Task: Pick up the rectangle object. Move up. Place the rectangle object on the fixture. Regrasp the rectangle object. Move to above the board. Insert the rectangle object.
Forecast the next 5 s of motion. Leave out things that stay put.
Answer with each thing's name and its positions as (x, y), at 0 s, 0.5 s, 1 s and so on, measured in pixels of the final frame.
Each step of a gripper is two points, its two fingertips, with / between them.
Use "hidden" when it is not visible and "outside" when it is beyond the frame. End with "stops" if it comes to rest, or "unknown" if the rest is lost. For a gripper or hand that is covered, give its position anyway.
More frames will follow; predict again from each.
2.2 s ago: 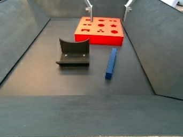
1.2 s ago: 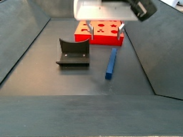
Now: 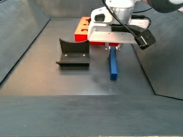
blue rectangular bar: (113, 63) (113, 62) (111, 61) (113, 57) (114, 48) (117, 35) (115, 24) (107, 22) (95, 22) (86, 20) (79, 19)
gripper: (107, 55)/(116, 56) (107, 55)/(116, 55) (106, 54)/(115, 55) (107, 50)/(116, 51) (107, 41)/(117, 41) (109, 28)/(119, 28) (110, 15)/(121, 16) (99, 16)/(110, 17) (90, 17)/(101, 18) (81, 15)/(92, 15) (75, 10)/(85, 11)

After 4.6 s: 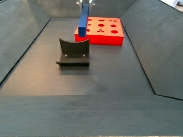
blue rectangular bar: (84, 19) (78, 19) (75, 20) (76, 21) (76, 29) (76, 39) (75, 43) stops
gripper: (80, 13)/(90, 14) (73, 10)/(84, 11) (69, 9)/(80, 9) (70, 7)/(81, 7) (71, 13)/(81, 13) (71, 28)/(80, 28) (71, 32)/(80, 32) (65, 29)/(85, 30) (62, 15)/(85, 15) outside outside

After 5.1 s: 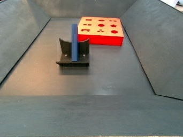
blue rectangular bar: (75, 43) (75, 43) (75, 43) (75, 43) (75, 43) (75, 43) (75, 43) (75, 43) (75, 43) (77, 39) (84, 25)
gripper: outside outside outside outside outside outside (61, 5)/(85, 3) (64, 23)/(85, 22) (65, 36)/(85, 34) (73, 35)/(82, 34) (79, 21)/(89, 20)

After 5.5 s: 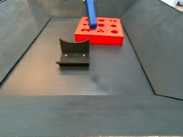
blue rectangular bar: (91, 11) hidden hidden hidden hidden hidden (98, 0) (97, 1) (97, 2) (95, 3) (91, 4)
gripper: (84, 3)/(94, 2) outside outside outside outside outside outside outside outside outside outside

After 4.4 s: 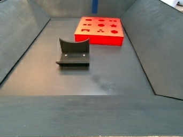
blue rectangular bar: (95, 3) (92, 3) (89, 4) (85, 4) (85, 4) (87, 5) (87, 6) (88, 7) (89, 7) (89, 7) (89, 9)
gripper: outside outside outside outside outside outside outside outside outside/(90, 0) outside/(91, 0) (92, 2)/(91, 4)

